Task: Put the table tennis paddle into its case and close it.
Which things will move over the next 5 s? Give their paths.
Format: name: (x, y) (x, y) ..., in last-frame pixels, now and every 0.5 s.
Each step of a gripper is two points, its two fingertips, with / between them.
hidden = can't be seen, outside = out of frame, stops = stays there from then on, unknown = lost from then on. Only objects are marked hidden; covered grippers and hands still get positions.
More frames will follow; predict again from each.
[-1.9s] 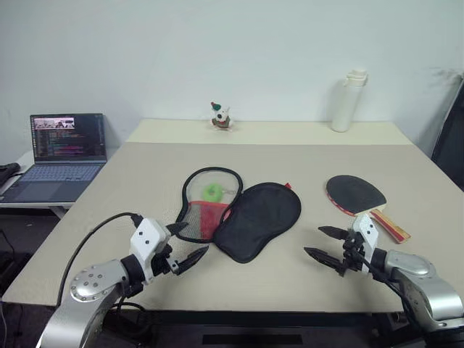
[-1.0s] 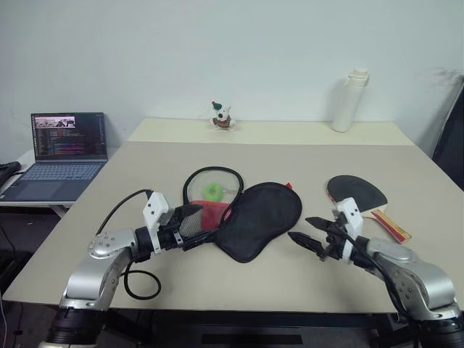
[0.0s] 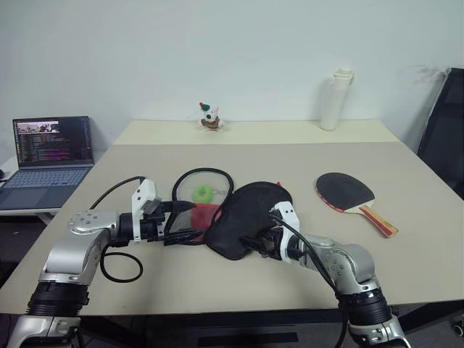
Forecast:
table tennis paddle: (349, 198) (351, 198) (352, 198) (353, 198) (353, 198) (351, 196) (349, 196) (352, 191) (302, 179) (285, 185) (277, 194)
black and red paddle case: (228, 213) (238, 212) (248, 212) (256, 212) (256, 212) (254, 212) (252, 212) stops
green ring zipper pull: (203, 194) (209, 195) (216, 195) (221, 195) (221, 195) (219, 195) (218, 195) stops
left gripper: (196, 206)/(204, 232) (200, 210)/(207, 237) (203, 214)/(210, 243) (207, 217)/(212, 247) (210, 215)/(216, 246) (215, 211)/(220, 241) (215, 211)/(218, 241) (214, 213)/(218, 244) (211, 216)/(216, 247) (211, 211)/(217, 241) (211, 206)/(219, 235)
right gripper: (246, 236)/(239, 240) (267, 229)/(262, 232) (287, 222)/(284, 225) (303, 216)/(302, 219) (347, 201)/(332, 207) (384, 208)/(361, 211) (376, 210)/(355, 215) (370, 206)/(359, 210) (318, 201)/(308, 203) (299, 207)/(290, 210) (291, 215)/(281, 220)

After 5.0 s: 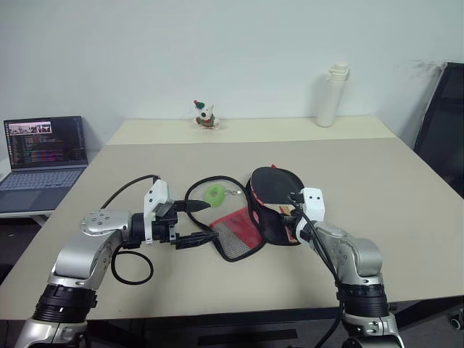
table tennis paddle: (277, 194) (277, 195) (278, 197) (279, 197) (282, 197) (284, 197) (283, 197) (281, 197) (283, 197) (276, 197) (270, 201)
black and red paddle case: (249, 212) (249, 212) (249, 212) (252, 212) (254, 212) (258, 210) (275, 206) (280, 204) (282, 204) (276, 204) (270, 207)
left gripper: (211, 206)/(219, 235) (207, 208)/(216, 236) (203, 209)/(213, 236) (202, 215)/(211, 235) (210, 216)/(214, 226) (222, 213)/(223, 217) (253, 189)/(253, 192) (243, 185)/(243, 188) (221, 190)/(221, 192) (221, 189)/(221, 191) (207, 232)/(207, 235)
right gripper: (291, 215)/(281, 220) (288, 208)/(268, 212) (285, 200)/(256, 205) (283, 198)/(260, 213) (290, 203)/(269, 222) (300, 212)/(281, 234) (322, 211)/(304, 231) (325, 208)/(305, 221) (317, 209)/(297, 217) (289, 211)/(285, 215) (283, 217)/(281, 220)

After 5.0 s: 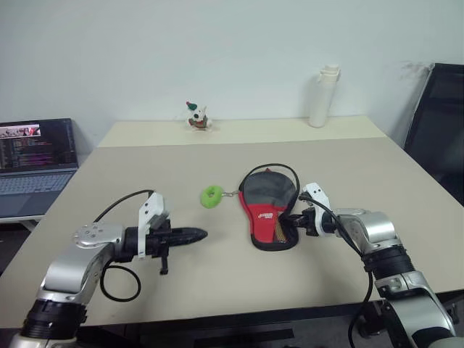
table tennis paddle: (270, 201) (249, 233) (254, 239) stops
black and red paddle case: (270, 207) (249, 241) (254, 247) stops
green ring zipper pull: (212, 196) (206, 204) (210, 206) (212, 205) (213, 205) (213, 206) (212, 205) (211, 202) (211, 199) (211, 196) hidden
left gripper: (207, 232)/(207, 235) (204, 257)/(204, 260) (206, 256)/(206, 258) (204, 237)/(204, 239) (186, 201)/(197, 213) (193, 194)/(209, 206) (200, 195)/(215, 207) (202, 194)/(212, 203) (204, 193)/(210, 198) (211, 190)/(214, 193) (230, 179)/(231, 181)
right gripper: (283, 217)/(281, 220) (260, 253)/(257, 256) (265, 258)/(263, 261) (287, 248)/(272, 260) (279, 221)/(261, 238) (266, 215)/(249, 234) (260, 214)/(243, 233) (256, 219)/(238, 237) (252, 225)/(234, 241) (250, 228)/(231, 244) (248, 233)/(229, 248)

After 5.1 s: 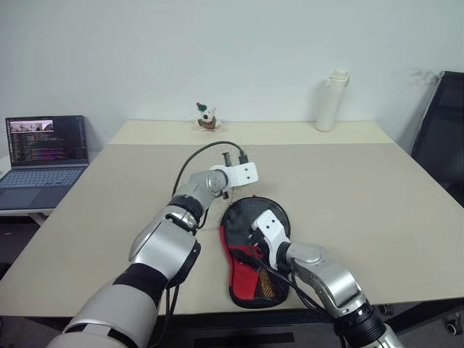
table tennis paddle: (256, 240) (258, 240) (259, 240) (255, 241) (257, 240) (257, 240) (257, 240) (260, 241) (266, 242) (270, 244) (274, 245)
black and red paddle case: (256, 250) (258, 250) (259, 250) (255, 251) (257, 250) (257, 250) (257, 250) (260, 251) (266, 252) (270, 254) (273, 254)
green ring zipper pull: hidden hidden hidden (292, 196) (294, 195) (294, 196) (297, 194) (298, 195) (310, 202) (328, 223) (336, 254)
left gripper: (233, 176)/(235, 178) (275, 180)/(276, 182) (299, 191)/(300, 193) (288, 177)/(299, 185) (256, 175)/(269, 190) (250, 207)/(261, 227) (252, 217)/(262, 239) (256, 220)/(265, 243) (262, 220)/(270, 244) (276, 223)/(283, 247) (281, 225)/(287, 249)
right gripper: (248, 233)/(229, 249) (248, 236)/(229, 253) (247, 236)/(229, 253) (241, 235)/(223, 251) (268, 220)/(250, 238) (296, 186)/(278, 194) (297, 187)/(286, 196) (294, 193)/(288, 198) (306, 202)/(301, 207) (323, 224)/(320, 231) (330, 253)/(327, 256)

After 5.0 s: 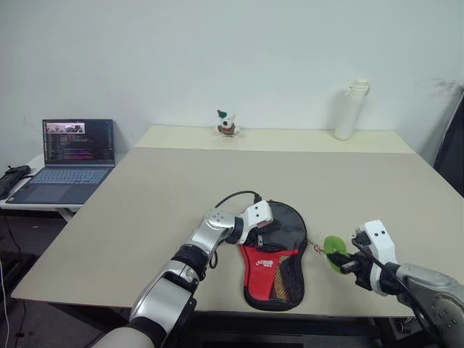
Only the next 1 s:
green ring zipper pull: (336, 254) (322, 309) (309, 326)
right gripper: (330, 253)/(327, 256) (315, 313)/(311, 317) (304, 332)/(300, 336)

